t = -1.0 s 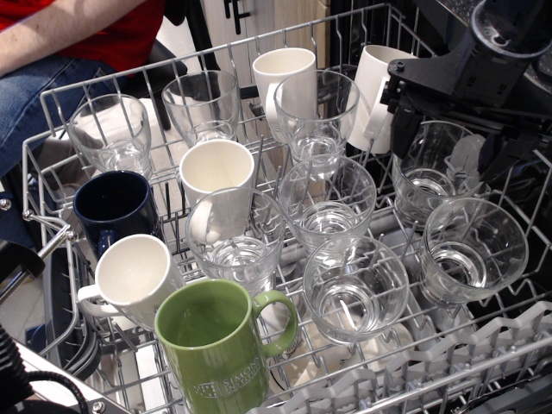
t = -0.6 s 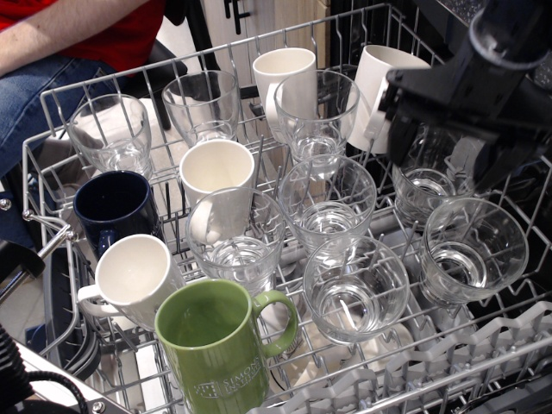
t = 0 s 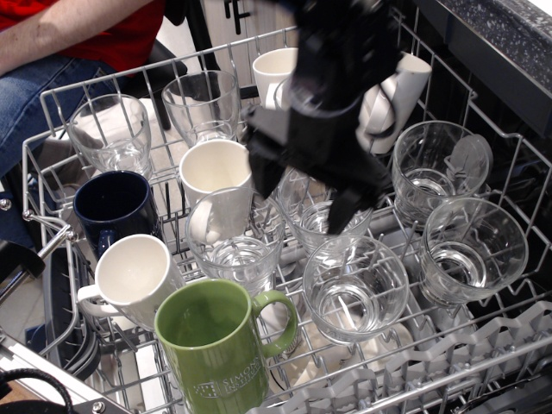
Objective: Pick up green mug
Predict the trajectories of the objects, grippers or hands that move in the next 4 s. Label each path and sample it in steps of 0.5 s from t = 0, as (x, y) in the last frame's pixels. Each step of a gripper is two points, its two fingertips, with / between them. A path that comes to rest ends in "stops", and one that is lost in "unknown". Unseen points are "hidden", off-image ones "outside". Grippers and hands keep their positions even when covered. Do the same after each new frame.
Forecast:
green mug: (219, 348) (219, 348) (219, 348) (219, 348) (220, 348) (226, 341) (207, 333) (209, 288) (218, 257)
black robot gripper: (262, 198)/(333, 234) (221, 239)/(279, 278) (198, 283)/(248, 328) (212, 300)/(261, 341) (228, 324)/(266, 359) (246, 336)/(269, 360) (229, 335)/(245, 356) (228, 287)/(244, 308) (232, 254)/(248, 275)

